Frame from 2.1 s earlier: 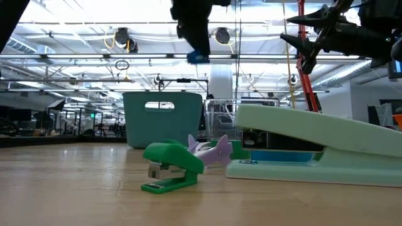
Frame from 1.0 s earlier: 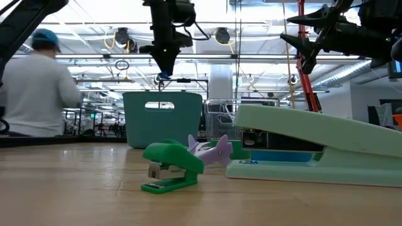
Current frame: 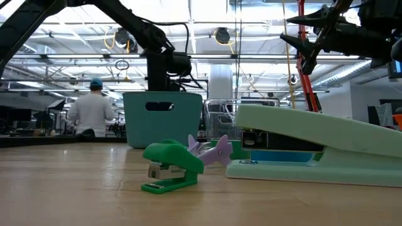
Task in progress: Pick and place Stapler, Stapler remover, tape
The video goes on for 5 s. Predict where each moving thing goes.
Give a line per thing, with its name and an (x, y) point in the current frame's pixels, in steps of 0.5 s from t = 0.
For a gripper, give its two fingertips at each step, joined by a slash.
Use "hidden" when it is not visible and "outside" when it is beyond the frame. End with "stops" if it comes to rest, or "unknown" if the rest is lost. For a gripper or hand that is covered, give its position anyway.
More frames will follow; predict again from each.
robot's left gripper: (157, 124)/(160, 125) (162, 126)/(165, 126) (161, 126)/(166, 126) (165, 117)/(169, 117) (168, 45)/(171, 42) (171, 38)/(167, 34) (165, 101)/(158, 99) (181, 105)/(175, 103) (185, 120)/(175, 119) (187, 137)/(176, 140) (172, 154)/(160, 158)

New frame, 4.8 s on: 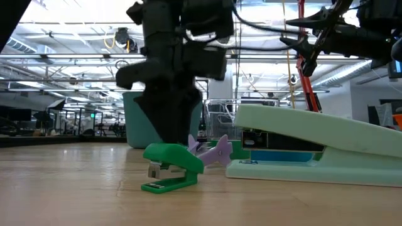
green staple remover: (173, 149) (172, 149) (165, 146) (174, 57) (179, 55) hidden hidden hidden hidden hidden hidden
robot's left gripper: (182, 146)/(171, 150) (170, 155)/(163, 157) (163, 148)/(159, 149) (174, 51)/(174, 48) (175, 56)/(179, 54) (178, 102)/(181, 101) (175, 121)/(178, 120) (175, 124)/(178, 124) (174, 129)/(177, 128) (175, 128)/(181, 128) (180, 86)/(188, 82)

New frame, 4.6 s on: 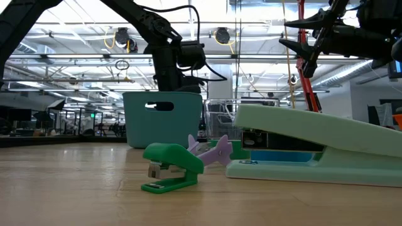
small green stapler: (172, 167) (172, 167) (172, 167) (172, 167) (172, 167) (172, 167) (166, 166) (158, 165) (148, 143) (133, 48) (139, 29)
robot's left gripper: (174, 127)/(181, 127) (181, 73)/(189, 68) (176, 36)/(181, 22) (133, 30)/outside (140, 70)/(180, 31) (159, 125)/(196, 103) (163, 153)/(202, 135) (141, 186)/(178, 178) (152, 182)/(165, 179) (123, 52)/(132, 45) (152, 41)/(156, 39)

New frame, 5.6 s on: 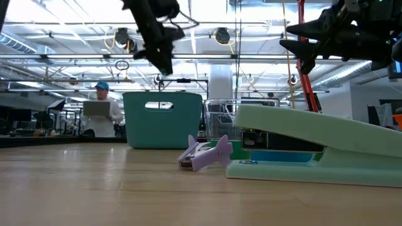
small green stapler: (165, 67) (163, 89) (161, 110) hidden hidden hidden hidden hidden hidden hidden hidden
robot's left gripper: (167, 75)/(170, 74) (171, 103)/(173, 102) (161, 109)/(164, 108) (174, 105)/(176, 104) (172, 126)/(173, 125) (171, 136)/(172, 135) (172, 136)/(174, 134) (169, 129)/(173, 126) (176, 65)/(182, 57) (216, 22)/(227, 3) (228, 75)/(245, 61)

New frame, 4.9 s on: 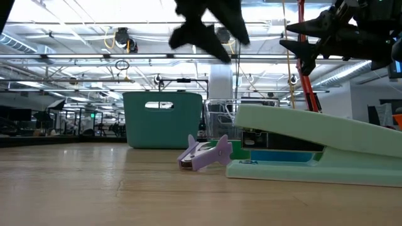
robot's left gripper: (229, 60)/(246, 43) (220, 94)/(235, 87) (219, 107)/(230, 104) (225, 135)/(233, 136) (229, 155)/(235, 157) (230, 134)/(232, 133) outside outside outside outside outside
robot's right gripper: (286, 29)/(280, 42) (285, 29)/(280, 43) (288, 31)/(282, 46) (287, 35)/(281, 50) (287, 37)/(281, 51) (287, 36)/(281, 51) (298, 6)/(287, 20) outside/(276, 4) outside outside outside

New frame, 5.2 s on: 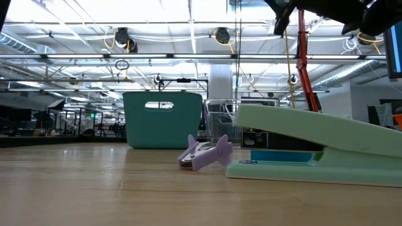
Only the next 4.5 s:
green tape roll: hidden hidden hidden hidden hidden hidden (237, 34) (223, 61) (225, 90) (232, 110)
robot's left gripper: outside outside outside outside outside (216, 10)/outside (193, 32)/(198, 21) (159, 30)/(162, 19) (135, 35)/(137, 25) (132, 39)/(135, 29)
robot's right gripper: outside outside outside outside outside (248, 14)/(248, 16) (241, 40)/(242, 42) (225, 66)/(226, 67) (229, 94)/(230, 95) (240, 115)/(241, 115)

